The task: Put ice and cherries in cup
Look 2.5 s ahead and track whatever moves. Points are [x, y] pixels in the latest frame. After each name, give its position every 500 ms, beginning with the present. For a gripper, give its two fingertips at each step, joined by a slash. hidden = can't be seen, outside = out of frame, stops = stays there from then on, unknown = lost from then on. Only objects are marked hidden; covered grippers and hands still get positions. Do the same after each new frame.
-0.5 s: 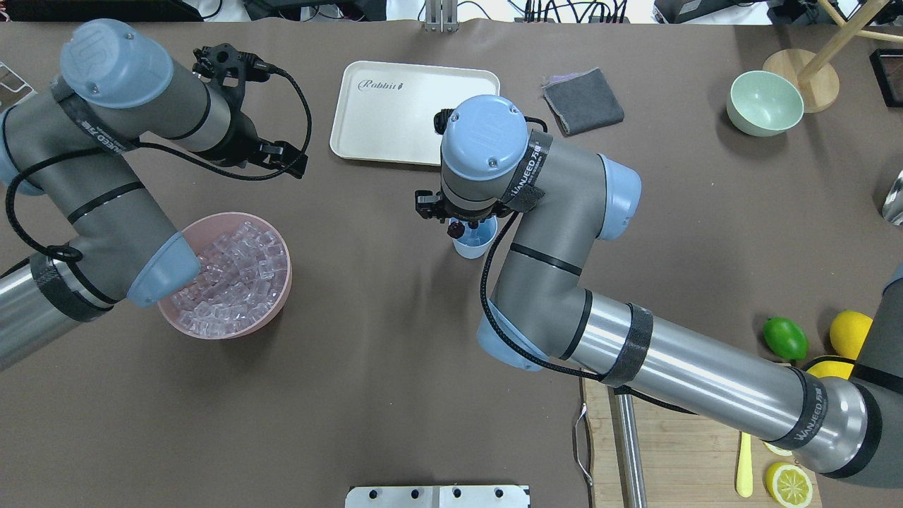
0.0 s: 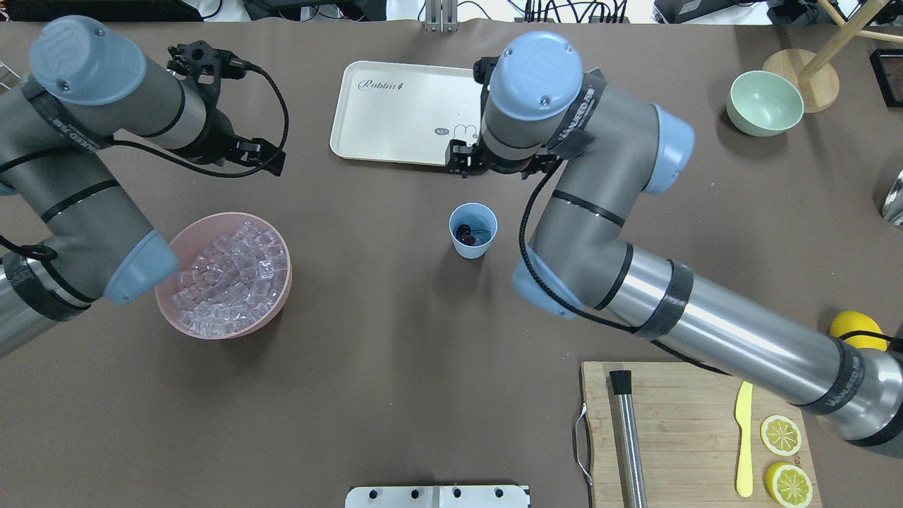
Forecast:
robot's left gripper: [225, 159]/[277, 168] [141, 147]/[195, 150] outside/[16, 142] outside stops
robot's right gripper: [472, 169]/[527, 170] [650, 117]/[701, 111] [852, 117]/[897, 104] outside outside outside

